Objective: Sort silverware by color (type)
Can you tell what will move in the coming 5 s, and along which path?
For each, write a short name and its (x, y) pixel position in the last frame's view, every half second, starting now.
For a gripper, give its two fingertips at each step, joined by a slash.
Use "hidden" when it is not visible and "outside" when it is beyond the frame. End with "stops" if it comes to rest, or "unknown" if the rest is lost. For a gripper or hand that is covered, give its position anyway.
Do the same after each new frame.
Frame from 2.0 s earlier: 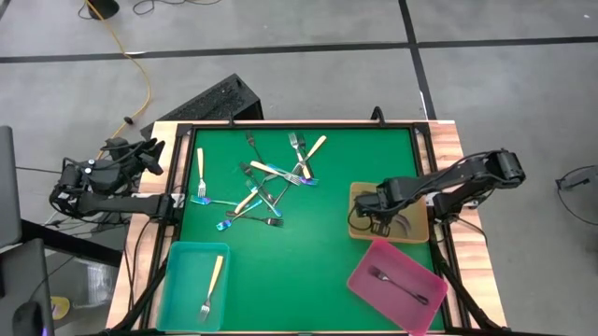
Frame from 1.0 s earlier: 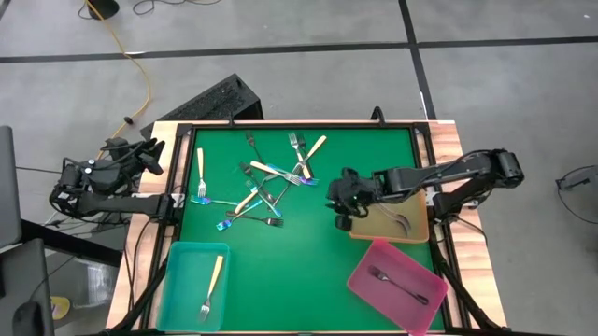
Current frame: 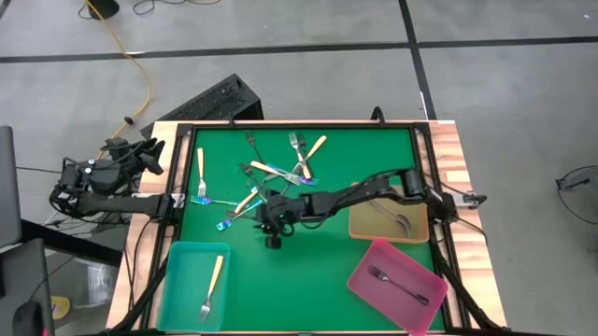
black fork: (256, 218) (256, 218) (256, 218) (256, 218) (256, 218) (256, 218) (256, 218) (254, 219) (254, 198) (265, 183) (303, 193)
robot's right gripper: (252, 228)/(252, 221) (255, 222)/(256, 216) (257, 220)/(258, 213) (259, 220)/(260, 214) (254, 220)/(255, 214) (256, 224)/(257, 217) (262, 221)/(262, 220) (261, 218)/(261, 217) (260, 199)/(260, 198) (274, 186)/(275, 185) (315, 199)/(315, 197)

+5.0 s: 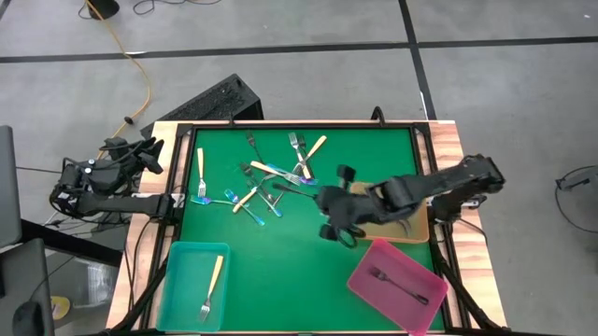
black fork: (303, 193) (359, 227) (384, 248) (409, 270) (401, 279) (397, 284) (395, 282) (395, 282) (396, 282) stops
robot's right gripper: (315, 199)/(315, 197) (371, 233)/(372, 232) (413, 268)/(415, 268) (414, 275)/(415, 274) (407, 283)/(408, 282) (402, 288)/(403, 287) (399, 286)/(400, 284) (402, 288)/(404, 285) (399, 289)/(405, 284) (392, 286)/(398, 279) (359, 250)/(364, 240)

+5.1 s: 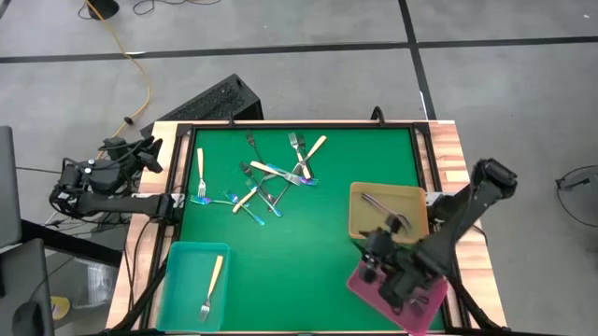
wooden-handled fork: (277, 173) (277, 173) (277, 173) (277, 173) (277, 173) (277, 173) (277, 172) (278, 172) (278, 170) (258, 162) (218, 203)
robot's right gripper: (351, 240)/(356, 231) (299, 218)/(302, 207) (255, 211)/(256, 201) (258, 168)/(261, 160) (264, 168)/(267, 160) (270, 173)/(273, 166) (278, 179)/(282, 172) (286, 178)/(289, 174) (286, 177)/(286, 176) (267, 170)/(268, 170) (231, 202)/(231, 201)

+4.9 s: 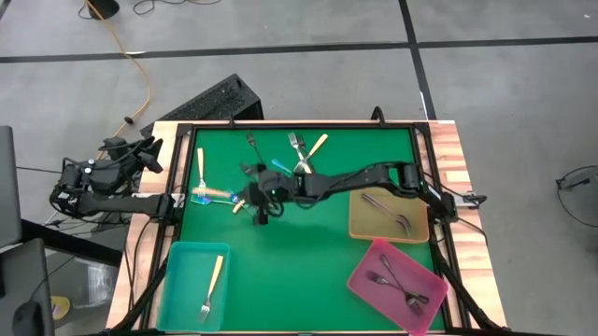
wooden-handled fork: (220, 194) (211, 238) (216, 243) (209, 251) (202, 259) (200, 266) (202, 279) (203, 279) (203, 272) stops
robot's right gripper: (236, 195)/(236, 194) (222, 231)/(222, 230) (218, 236)/(217, 235) (200, 244)/(199, 243) (208, 256)/(207, 255) (208, 257)/(207, 256) (213, 269)/(211, 266) (214, 267)/(211, 264) (212, 265)/(209, 261) (217, 271)/(214, 267) (220, 284)/(217, 281)

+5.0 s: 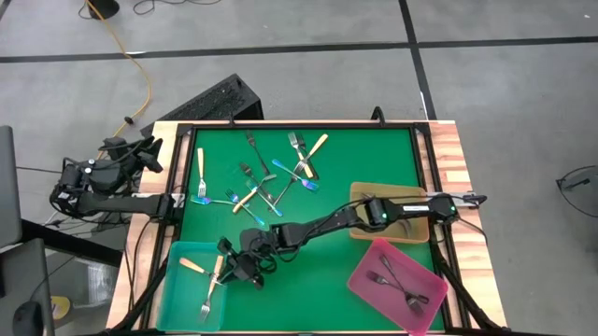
robot's right gripper: (220, 284)/(217, 281) (218, 247)/(217, 242) (236, 259)/(235, 254) (233, 280)/(233, 276) (230, 276)/(230, 272) (230, 274)/(229, 270) (232, 276)/(231, 272) (226, 276)/(225, 271) (229, 283)/(228, 279) (225, 280)/(224, 275) (222, 277)/(221, 272)

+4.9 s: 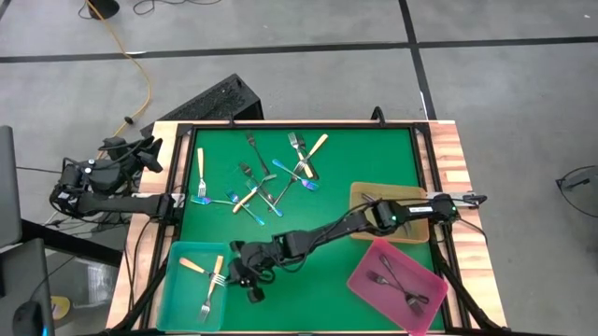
robot's right gripper: (225, 286)/(224, 281) (226, 284)/(225, 280) (226, 276)/(225, 271) (227, 291)/(225, 287) (224, 304)/(222, 299) (226, 298)/(224, 294) (224, 294)/(222, 289) (226, 293)/(224, 288) (226, 293)/(224, 289) (225, 268)/(224, 264) (237, 196)/(238, 191)

